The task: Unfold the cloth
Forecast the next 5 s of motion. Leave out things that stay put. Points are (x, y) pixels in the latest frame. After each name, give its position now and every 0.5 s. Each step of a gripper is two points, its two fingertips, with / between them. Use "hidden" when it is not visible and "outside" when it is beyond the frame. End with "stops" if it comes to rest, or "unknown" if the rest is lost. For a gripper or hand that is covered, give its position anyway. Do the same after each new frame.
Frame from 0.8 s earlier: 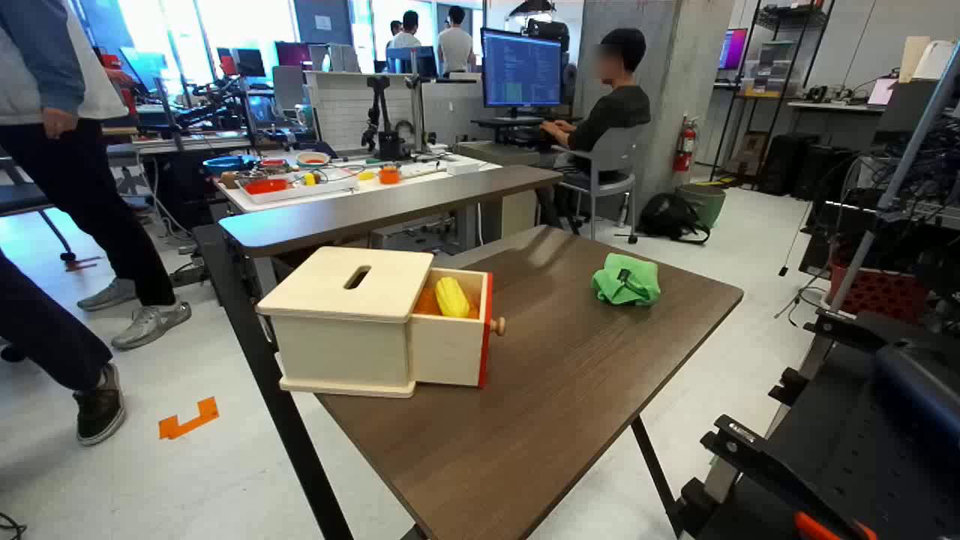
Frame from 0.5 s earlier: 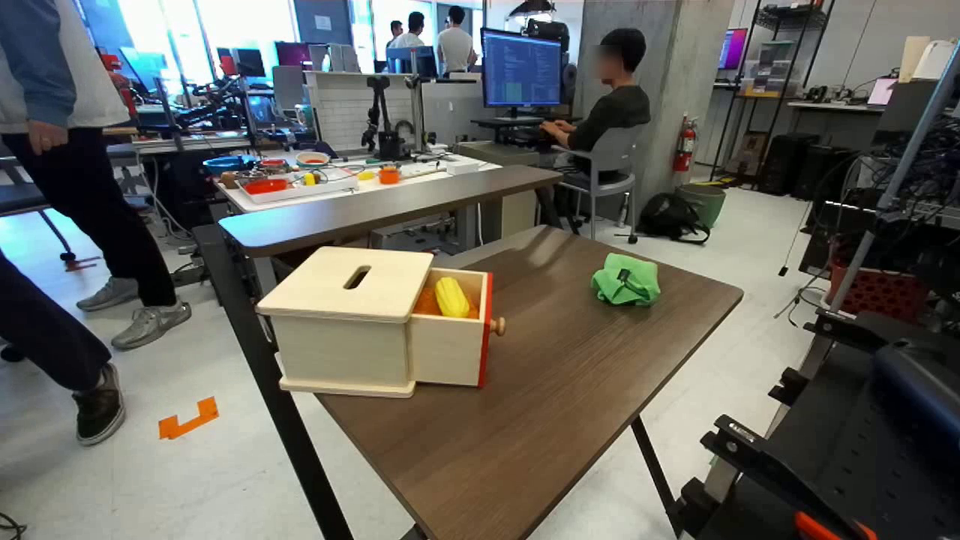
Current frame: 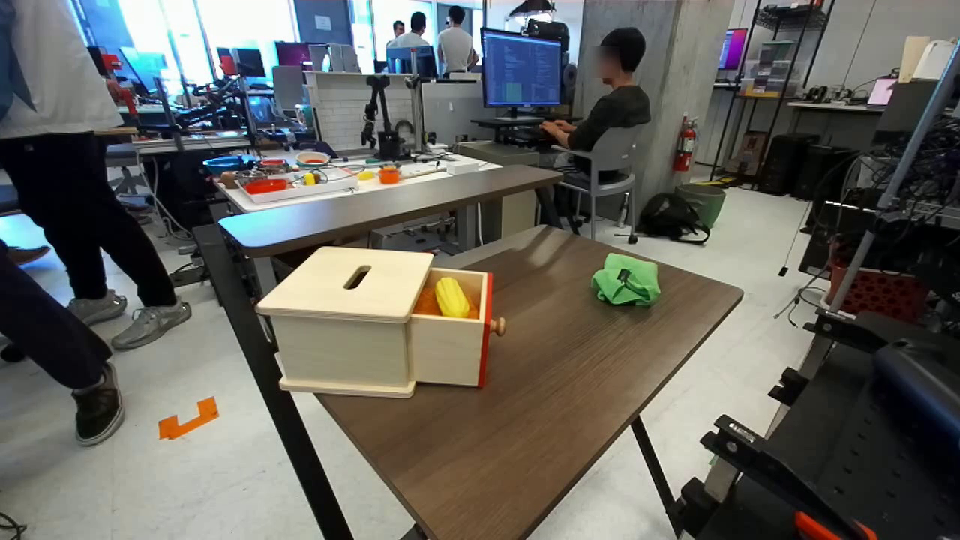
gripper: outside outside (794, 112)/(730, 104) (741, 226)/(676, 214) (694, 266)/(635, 250) (660, 277)/(607, 261) (643, 281)/(591, 265) (633, 274)/(581, 256) (630, 281)/(589, 267) (617, 288)/(606, 284) (616, 277)/(613, 276)

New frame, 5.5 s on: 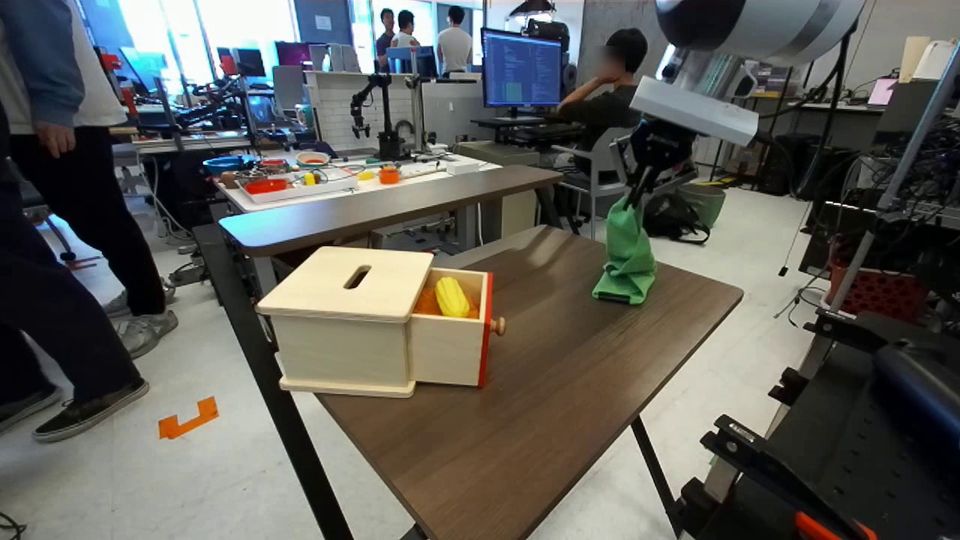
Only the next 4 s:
green cloth: (626, 255) (636, 237) (641, 245) (645, 252) (649, 259) (643, 268) stops
gripper: (629, 210)/(627, 209) (650, 179)/(648, 178) (662, 194)/(660, 193) (643, 216)/(642, 216) (622, 217)/(620, 217) (610, 236)/(609, 236) (604, 246)/(597, 244) (618, 235)/(588, 227) (645, 194)/(601, 185)

